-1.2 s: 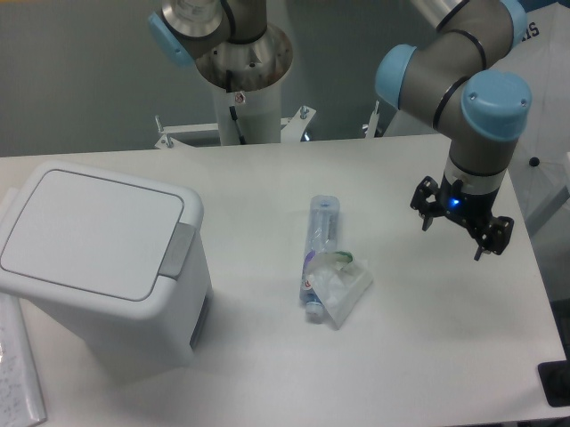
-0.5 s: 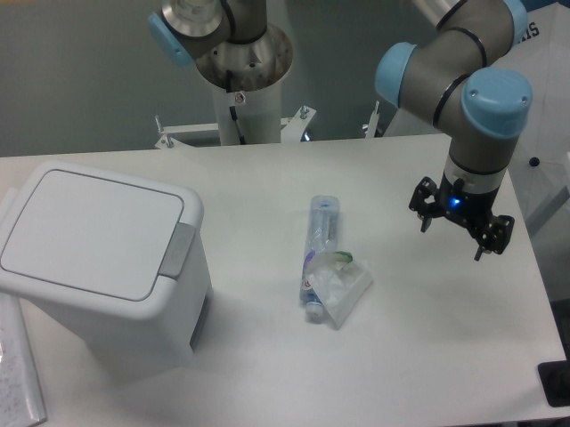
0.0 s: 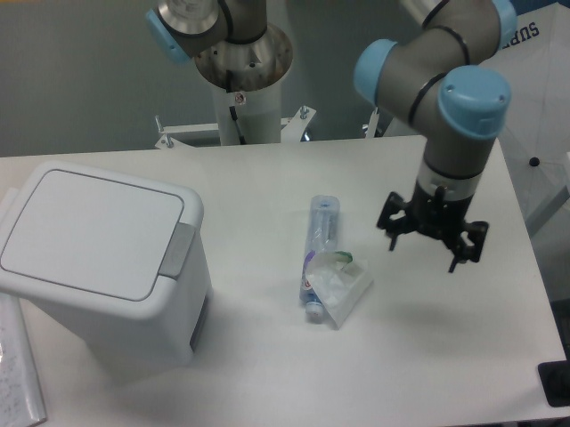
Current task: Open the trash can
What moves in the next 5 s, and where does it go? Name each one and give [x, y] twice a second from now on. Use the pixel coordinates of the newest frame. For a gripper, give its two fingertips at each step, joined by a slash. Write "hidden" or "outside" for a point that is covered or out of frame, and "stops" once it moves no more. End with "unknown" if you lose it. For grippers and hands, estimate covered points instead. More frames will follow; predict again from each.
white trash can lid: [92, 233] [92, 233] [92, 233] [92, 233] [92, 233] [92, 233] [92, 233] [45, 199] [21, 184] stops
gripper: [452, 267]/[397, 248] [408, 291]/[348, 288] [361, 301]/[298, 299] [334, 295]/[268, 288] [277, 273]/[212, 253] [256, 279]/[194, 259] [240, 279]/[179, 258] [241, 281]/[181, 260] [243, 282]/[182, 261] [307, 281]/[241, 259] [405, 278]/[340, 260]

